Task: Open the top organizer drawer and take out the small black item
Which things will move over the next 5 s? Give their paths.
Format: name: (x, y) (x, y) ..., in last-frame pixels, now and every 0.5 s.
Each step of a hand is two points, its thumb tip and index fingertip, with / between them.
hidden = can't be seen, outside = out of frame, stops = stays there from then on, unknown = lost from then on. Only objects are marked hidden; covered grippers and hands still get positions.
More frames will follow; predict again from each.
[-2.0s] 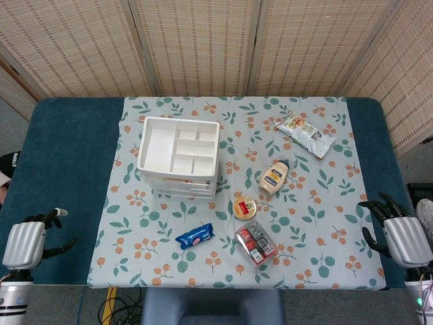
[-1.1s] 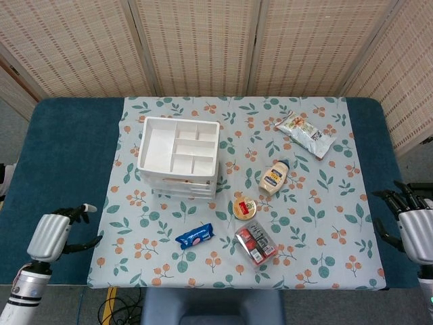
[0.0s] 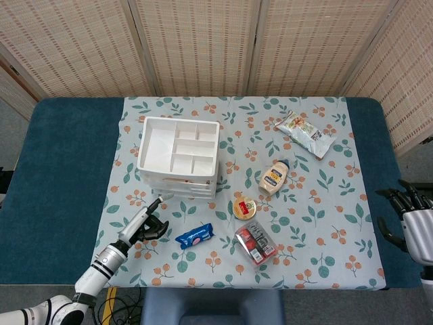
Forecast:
left hand: (168, 222)/(172, 195) (176, 214)/(181, 192) (177, 207)/(175, 188) (181, 203)/(176, 186) (185, 202)/(181, 186) (183, 200)/(180, 186) (180, 204)/(178, 192) (173, 212)/(172, 196) (164, 213)/(160, 190) (162, 210)/(170, 185) (168, 205)/(175, 181)
right hand: (379, 217)/(375, 192) (380, 218)/(376, 192) (381, 219)/(377, 193) (382, 219)/(378, 194) (383, 219)/(380, 194) (383, 218)/(380, 194) (380, 219)/(376, 194) (378, 219)/(374, 194) (385, 216)/(382, 190) (388, 215)/(384, 189) (390, 217)/(388, 192)

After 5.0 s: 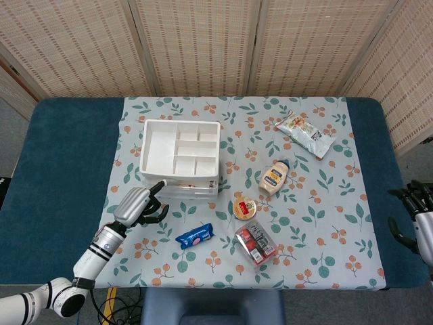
clear top organizer drawer: (180, 171) (180, 174) (180, 183) (180, 192) (180, 200) stops
small round black item: hidden hidden (178, 185) (178, 193) (177, 201) stops
left hand: (168, 205)/(175, 181) (171, 208)/(171, 186) (169, 215)/(170, 195) (167, 224)/(170, 205) (166, 233)/(169, 213) (166, 238)/(169, 214) (165, 232)/(170, 206) (168, 220)/(174, 194) (174, 212)/(182, 190) (176, 212)/(186, 193) (176, 213)/(186, 194)

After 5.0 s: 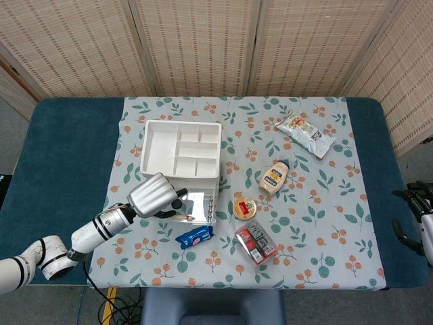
small round black item: (177, 204) (177, 204) (177, 203) (175, 202) (173, 202) (165, 204) (153, 227) (152, 252) (156, 254) (158, 248) (158, 245)
left hand: (176, 213)/(186, 194) (177, 210)/(186, 194) (177, 209)/(185, 194) (177, 208)/(184, 194) (175, 207)/(182, 193) (167, 209)/(172, 193) (154, 234)/(159, 218) (154, 258)/(160, 242) (158, 259)/(164, 244) (153, 255)/(161, 238) (131, 241)/(135, 224)

